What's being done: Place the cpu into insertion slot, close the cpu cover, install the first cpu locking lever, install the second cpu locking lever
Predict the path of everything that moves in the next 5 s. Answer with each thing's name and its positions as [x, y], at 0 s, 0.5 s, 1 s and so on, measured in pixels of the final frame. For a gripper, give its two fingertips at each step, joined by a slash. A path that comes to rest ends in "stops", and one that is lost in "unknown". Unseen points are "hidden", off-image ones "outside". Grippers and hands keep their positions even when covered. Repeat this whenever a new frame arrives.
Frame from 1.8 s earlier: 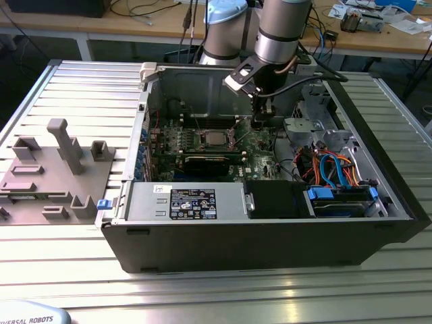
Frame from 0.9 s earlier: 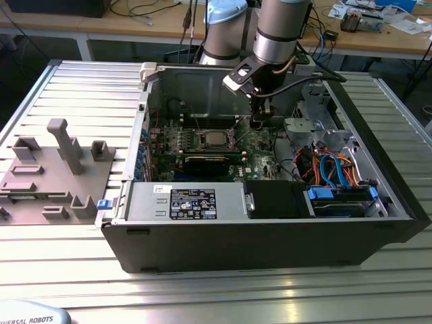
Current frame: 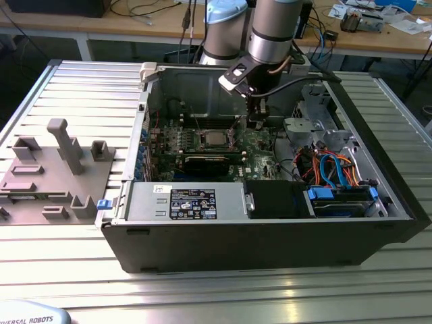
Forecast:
gripper: [253, 127]/[252, 127] [247, 127]/[247, 127] [246, 127]/[246, 127] [246, 127]/[246, 127] [245, 127]/[245, 127] [244, 127]/[244, 127] [243, 127]/[243, 127] [242, 127]/[242, 127] stops

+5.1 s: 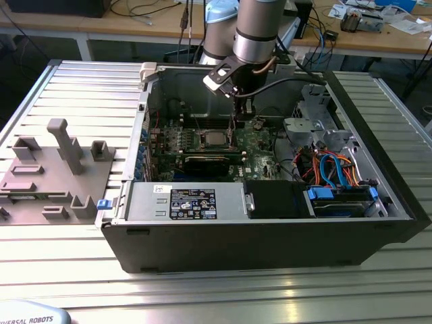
metal CPU socket cover: [231, 129] [217, 138] stops

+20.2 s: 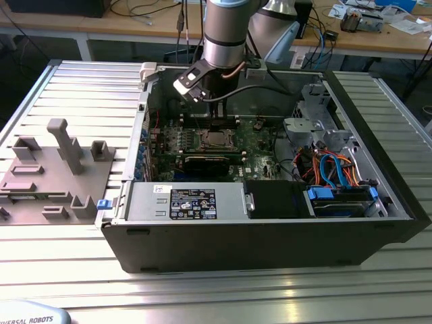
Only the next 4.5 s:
gripper: [214, 130]/[214, 130] [214, 131]/[214, 131] [213, 132]/[213, 131] [212, 132]/[212, 132] [212, 136]/[212, 135] [211, 138]/[211, 138] [218, 134]/[218, 133] [218, 127]/[218, 127] [219, 123]/[219, 123] [219, 123]/[219, 123]

